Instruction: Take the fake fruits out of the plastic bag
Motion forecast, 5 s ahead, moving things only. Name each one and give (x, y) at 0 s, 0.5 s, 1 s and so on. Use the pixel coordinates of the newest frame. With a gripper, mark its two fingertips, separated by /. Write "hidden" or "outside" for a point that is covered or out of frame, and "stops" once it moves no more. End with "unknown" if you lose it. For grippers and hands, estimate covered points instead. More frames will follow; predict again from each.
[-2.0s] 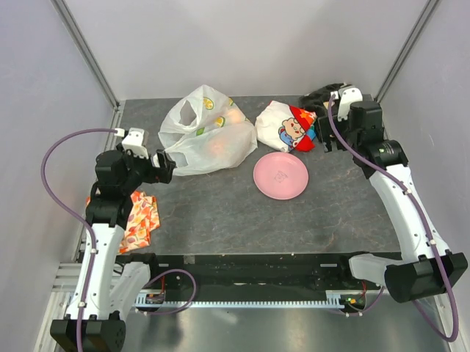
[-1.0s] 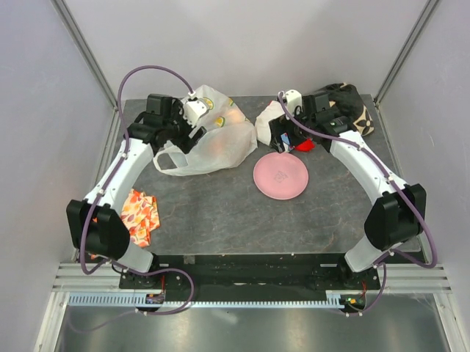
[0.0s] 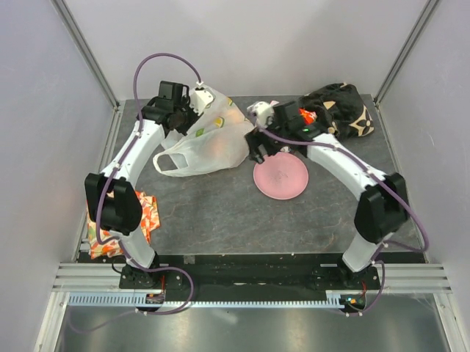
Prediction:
white plastic bag with lemon print: (208, 135) (207, 134) (207, 133) (208, 133) (208, 135) (207, 131) (200, 120) (186, 126) (191, 155) (189, 165) (185, 166)
red bell pepper: hidden hidden (206, 123) (206, 123) (206, 123) (204, 128) (206, 122) hidden hidden (174, 183) (173, 185)
toy pineapple: (217, 146) hidden (217, 146) (217, 146) (218, 148) hidden hidden (206, 132) hidden hidden hidden
robot's left gripper: (190, 124)/(190, 124) (180, 117)/(180, 117) (187, 120)/(187, 120) (185, 120)/(185, 120) (186, 119)/(186, 119) (183, 115)/(183, 115) (177, 76)/(177, 76) (165, 95)/(165, 95) (174, 186)/(174, 186) (171, 179)/(171, 179) (166, 181)/(166, 181)
robot's right gripper: (249, 158)/(264, 144) (191, 179)/(198, 158) (173, 193)/(181, 173) (161, 175)/(172, 157) (167, 180)/(175, 165) (181, 171)/(181, 171) (225, 81)/(225, 81) (237, 99)/(237, 99) (241, 154)/(253, 138) (211, 179)/(213, 165) (187, 190)/(188, 181)

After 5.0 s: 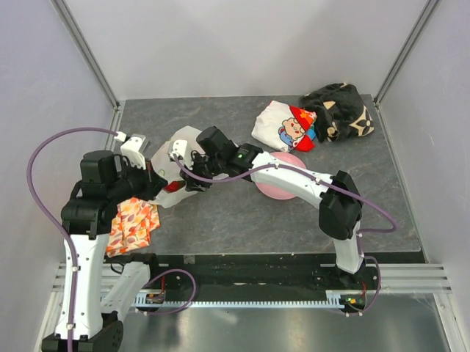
white plastic bag with lemon print: (185, 166) (187, 180) (188, 163) (194, 153) (195, 156) (204, 161) (203, 163) (201, 160) (197, 161) (193, 160) (193, 159)
red bell pepper: (173, 185) (168, 186) (183, 168) (188, 159) (189, 161) hidden hidden hidden hidden (180, 161) (180, 161)
toy pineapple: hidden hidden (197, 159) (213, 153) hidden hidden hidden hidden hidden hidden hidden
robot's left gripper: (166, 181)/(166, 181) (150, 196)/(150, 196) (158, 175)/(158, 175) (164, 174)/(164, 174) (164, 185)/(164, 185) (164, 185)/(164, 185) (165, 179)/(165, 179) (165, 162)/(165, 162) (161, 173)/(161, 173) (160, 180)/(160, 180) (163, 176)/(163, 176)
robot's right gripper: (187, 190)/(188, 181) (181, 189)/(185, 175) (203, 134)/(208, 127) (215, 138)/(224, 124) (192, 165)/(195, 158) (211, 195)/(216, 186) (196, 187)/(199, 176) (183, 186)/(185, 178) (182, 170)/(189, 159) (174, 167)/(190, 153) (173, 166)/(190, 157)

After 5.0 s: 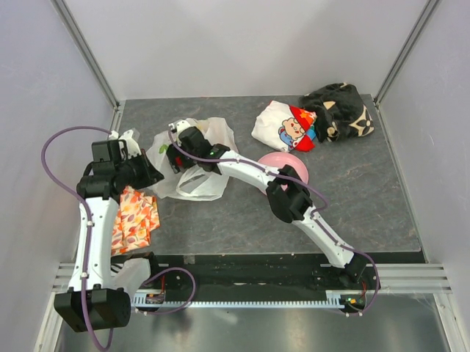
white plastic bag with lemon print: (192, 159) (216, 160) (216, 163) (216, 163) (216, 161) (215, 160) (213, 159) (212, 158) (213, 156) stops
red bell pepper: (180, 161) (205, 169) (205, 169) (201, 168) (202, 168) (202, 167) (200, 166) hidden (216, 153) (258, 155) (271, 162)
robot's left gripper: (163, 176)/(163, 176) (165, 181)/(165, 181) (180, 187)/(180, 187) (180, 180)/(180, 180) (179, 181)/(179, 181) (180, 184)/(180, 184) (181, 189)/(181, 189) (180, 188)/(180, 188) (179, 166)/(179, 166) (177, 156)/(177, 156) (177, 156)/(177, 156)
robot's right gripper: (172, 165)/(189, 156) (236, 167)/(254, 162) (220, 175)/(229, 167) (196, 173)/(201, 163) (190, 178)/(194, 172) (188, 172)/(206, 160) (192, 169)/(210, 162) (198, 168)/(209, 163) (205, 170)/(213, 161) (264, 158)/(275, 151) (267, 177)/(278, 176)

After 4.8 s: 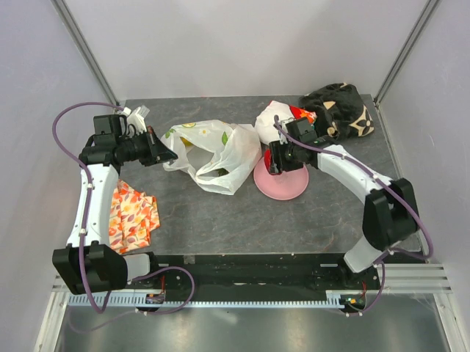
red bell pepper: (272, 160) (269, 164) (266, 169) (266, 170) (266, 170) (266, 170) (269, 170) stops
toy pineapple: (235, 164) (235, 164) (235, 164) (235, 164) (235, 164) (235, 164) (242, 159) (248, 155) hidden hidden (250, 150)
yellow toy fruit: (187, 142) (187, 142) (187, 142) (187, 142) (187, 142) (187, 142) (196, 143) (203, 144) (203, 144) hidden (203, 144)
robot's left gripper: (177, 156)/(177, 156) (176, 160)/(176, 160) stops
robot's right gripper: (270, 172)/(282, 169) (263, 175)/(274, 175) (259, 175)/(273, 176) (257, 177)/(277, 178) (239, 153)/(252, 143) (201, 169)/(209, 159) (201, 160)/(214, 149) (237, 139)/(253, 126) (224, 145)/(234, 126) (228, 169)/(231, 152) (239, 148)/(239, 148)

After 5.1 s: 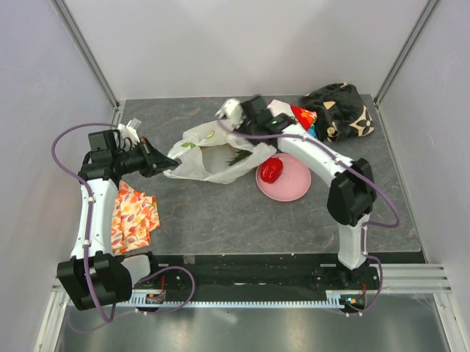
white plastic bag with lemon print: (222, 152) (229, 150) (231, 155) (230, 157) (227, 156) (227, 156) (230, 155) (232, 155) (228, 155) (225, 151) (225, 148)
toy pineapple: (250, 150) hidden (245, 154) hidden (248, 150) hidden hidden hidden (222, 147) (226, 130) (246, 97)
yellow toy fruit: (203, 144) (218, 146) hidden hidden (222, 147) hidden hidden hidden (208, 150) (210, 147) (212, 143)
robot's left gripper: (177, 163)/(177, 163) (180, 163)/(180, 163) (189, 167)/(189, 167) (189, 169)/(189, 169) (190, 177)/(190, 177) (193, 183)/(193, 183) (193, 183)/(193, 183) (193, 182)/(193, 182) (192, 175)/(192, 175) (188, 164)/(188, 164) (187, 157)/(187, 157)
robot's right gripper: (251, 135)/(251, 135) (296, 122)/(298, 121) (248, 131)/(257, 117) (222, 172)/(223, 168) (244, 135)/(254, 125) (244, 160)/(248, 144) (237, 179)/(235, 162) (241, 161)/(240, 159) (226, 141)/(226, 141) (222, 130)/(222, 130) (247, 75)/(247, 75)

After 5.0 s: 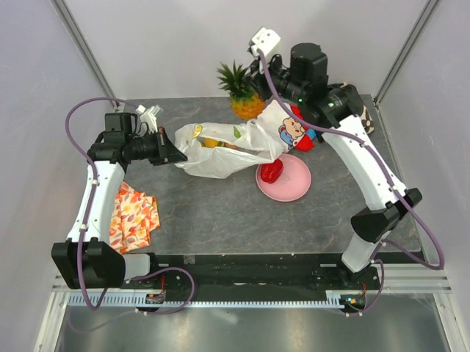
toy pineapple: (244, 95) (273, 117) (296, 138) (292, 153) (290, 156) (289, 156) (290, 159) (290, 161) (285, 156) stops
yellow toy fruit: (211, 143) (212, 143) (213, 144) (212, 144) (208, 146) (205, 146) (204, 146) (203, 145) stops
robot's left gripper: (187, 158)/(187, 158) (184, 155)/(184, 155) (182, 155)/(182, 155) (179, 154)/(179, 154) (177, 155)/(177, 155) (177, 155)/(177, 155) (175, 152)/(175, 152) (175, 152)/(175, 152) (173, 152)/(173, 152) (173, 152)/(173, 152) (169, 149)/(175, 148)
robot's right gripper: (244, 77)/(244, 77) (297, 88)/(297, 88) (298, 121)/(298, 121) (292, 138)/(292, 138) (288, 142)/(288, 142) (292, 140)/(292, 140) (298, 143)/(298, 143) (291, 145)/(291, 145) (282, 138)/(282, 138) (291, 137)/(291, 137) (294, 141)/(302, 144)

